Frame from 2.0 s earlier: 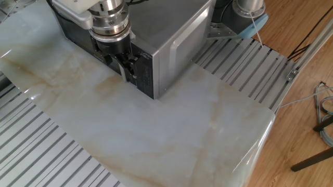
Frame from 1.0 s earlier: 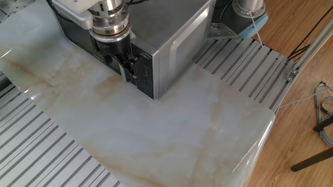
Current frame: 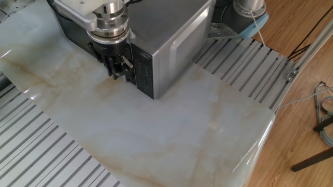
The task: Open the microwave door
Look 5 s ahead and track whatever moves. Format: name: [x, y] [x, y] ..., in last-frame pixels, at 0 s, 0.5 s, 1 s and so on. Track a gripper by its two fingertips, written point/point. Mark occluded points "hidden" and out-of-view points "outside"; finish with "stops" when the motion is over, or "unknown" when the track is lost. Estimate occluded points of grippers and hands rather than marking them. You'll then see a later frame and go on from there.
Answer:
gripper: [115, 74]/[115, 73] [114, 72]/[114, 72] [114, 71]/[114, 71] [117, 74]/[117, 74] [119, 79]/[119, 79] [121, 75]/[121, 74] [121, 76]/[119, 75] [125, 67]/[120, 65] [123, 63]/[122, 63] [127, 63]/[123, 61] [131, 68]/[117, 61]

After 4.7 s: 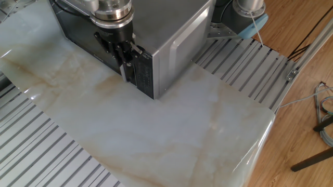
gripper: [130, 66]/[119, 60] [130, 70]/[118, 64] [129, 69]/[118, 63] [129, 64]/[117, 58] [127, 62]/[116, 56] [121, 59]/[110, 53] [120, 59]/[109, 53] [119, 57]/[109, 51] [118, 57]/[108, 51] [119, 58]/[109, 52] [120, 58]/[111, 52]

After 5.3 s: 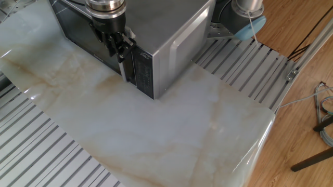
gripper: [121, 59]/[112, 53] [123, 59]/[115, 54] [121, 58]/[116, 55] [118, 56]/[117, 56] [117, 61]/[117, 61] [113, 66]/[113, 66] [121, 70]/[96, 60] [117, 66]/[94, 58] [107, 54]/[107, 53] [112, 45]/[112, 45] [114, 42]/[114, 41]

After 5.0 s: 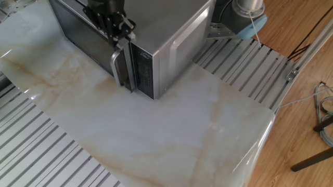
microwave door: [93, 43] [93, 43] [93, 43] [93, 43] [90, 44] [86, 46] [84, 47] [83, 48] [80, 49] [78, 50] [74, 51]
gripper: [114, 41]/[114, 41] [115, 30]/[114, 30] [117, 27]/[116, 27] [119, 27]/[119, 27] [119, 29]/[118, 29] [110, 36]/[110, 36] [111, 52]/[110, 52] [114, 55]/[114, 55] [111, 50]/[111, 50] [98, 54]/[98, 54] [91, 61]/[91, 61]

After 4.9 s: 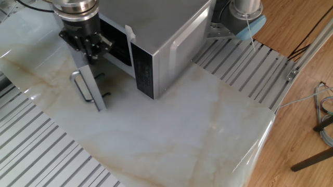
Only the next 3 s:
microwave door: [75, 51] [70, 52] stops
gripper: [95, 59]/[94, 59] [81, 60]/[80, 60] [73, 61]/[73, 61] [78, 63]/[78, 63] [83, 61]/[82, 61] [83, 54]/[83, 54] [98, 48]/[97, 48]

